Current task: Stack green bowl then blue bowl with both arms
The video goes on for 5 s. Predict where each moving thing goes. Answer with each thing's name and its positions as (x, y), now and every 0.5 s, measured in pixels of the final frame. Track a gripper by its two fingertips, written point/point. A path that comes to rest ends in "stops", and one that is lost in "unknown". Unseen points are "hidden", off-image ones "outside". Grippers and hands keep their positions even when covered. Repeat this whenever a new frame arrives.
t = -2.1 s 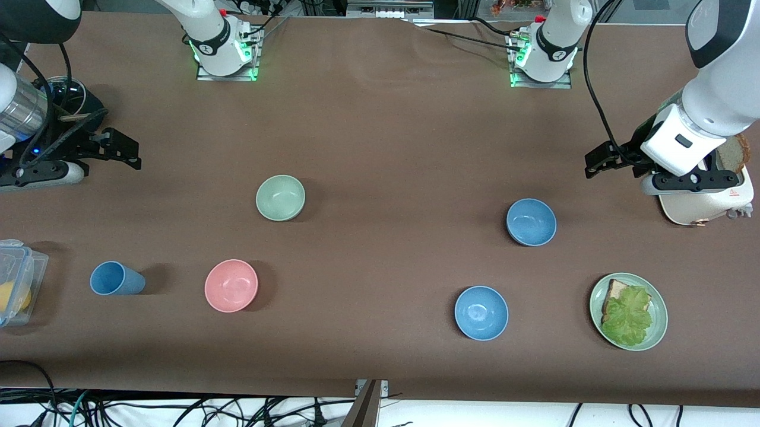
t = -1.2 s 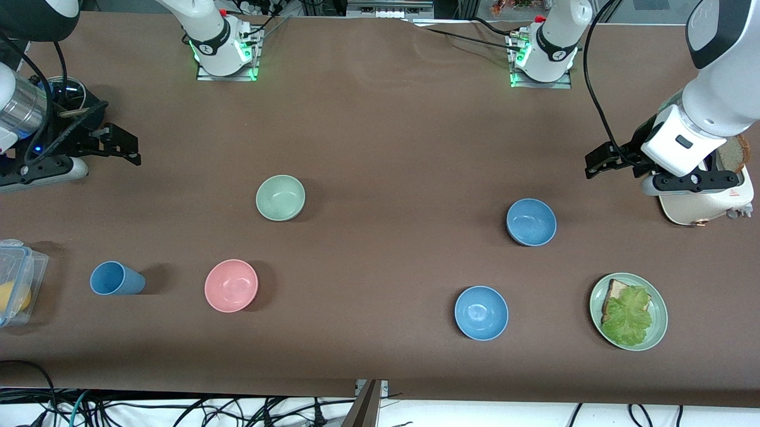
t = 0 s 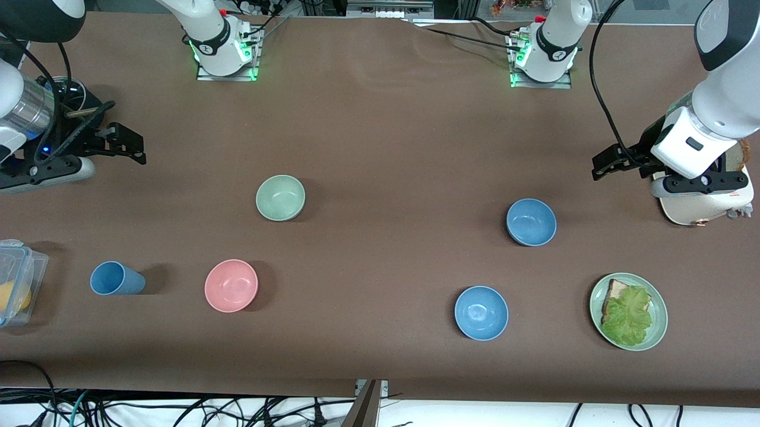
green bowl: (280, 198) (280, 198) (280, 198) (280, 198) (282, 198) (284, 198) (286, 198) (332, 196) (382, 197) (392, 199) (392, 199)
robot's right gripper: (95, 171)/(143, 161) (97, 171)/(144, 160) (163, 200)/(202, 188) (224, 218)/(258, 211) (240, 210)/(271, 206) (244, 204)/(272, 201) (261, 202)/(266, 202) (306, 197)/(307, 197) (365, 193)/(366, 193) (368, 194)/(374, 195) (324, 200)/(352, 206)

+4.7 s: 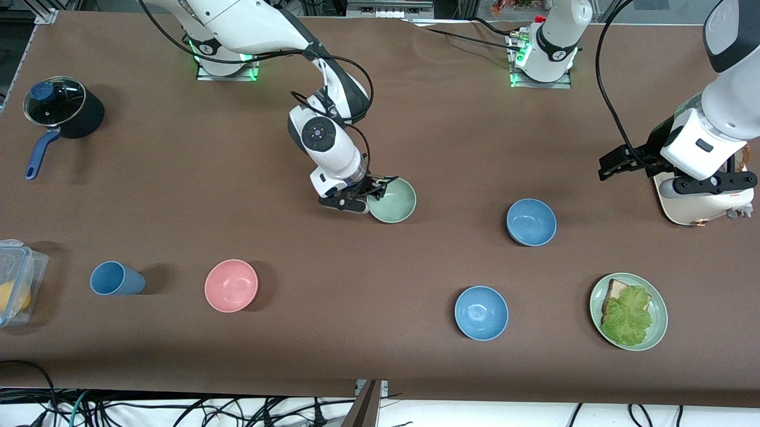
blue bowl: (531, 222) (531, 222) (531, 222) (531, 222) (531, 222) (531, 222) (531, 222) (530, 223) (518, 214) (461, 198) (417, 193)
robot's left gripper: (601, 176)/(644, 172) (597, 175)/(640, 172) (586, 174)/(628, 172) (570, 168)/(610, 167) (534, 190)/(569, 192) (545, 226)/(576, 234) (545, 231)/(575, 240) (548, 231)/(557, 234) (548, 222)/(549, 222) (492, 210)/(493, 211) (424, 204)/(425, 205)
robot's right gripper: (364, 195)/(377, 197) (273, 206)/(307, 210) (146, 183)/(184, 185) (129, 168)/(170, 168) (110, 156)/(153, 156) (105, 157)/(149, 156) (101, 161)/(146, 161) (107, 168)/(151, 168) (102, 169)/(147, 169) (117, 168)/(163, 165) (122, 169)/(167, 165)

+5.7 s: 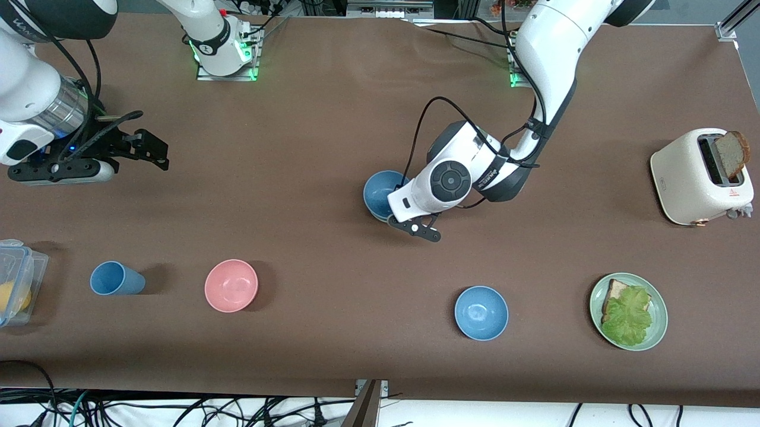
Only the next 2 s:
robot's left gripper: (411, 202)/(412, 202) (405, 199)/(419, 205) (455, 208)/(492, 216) (558, 194)/(599, 194) (591, 171)/(635, 176)

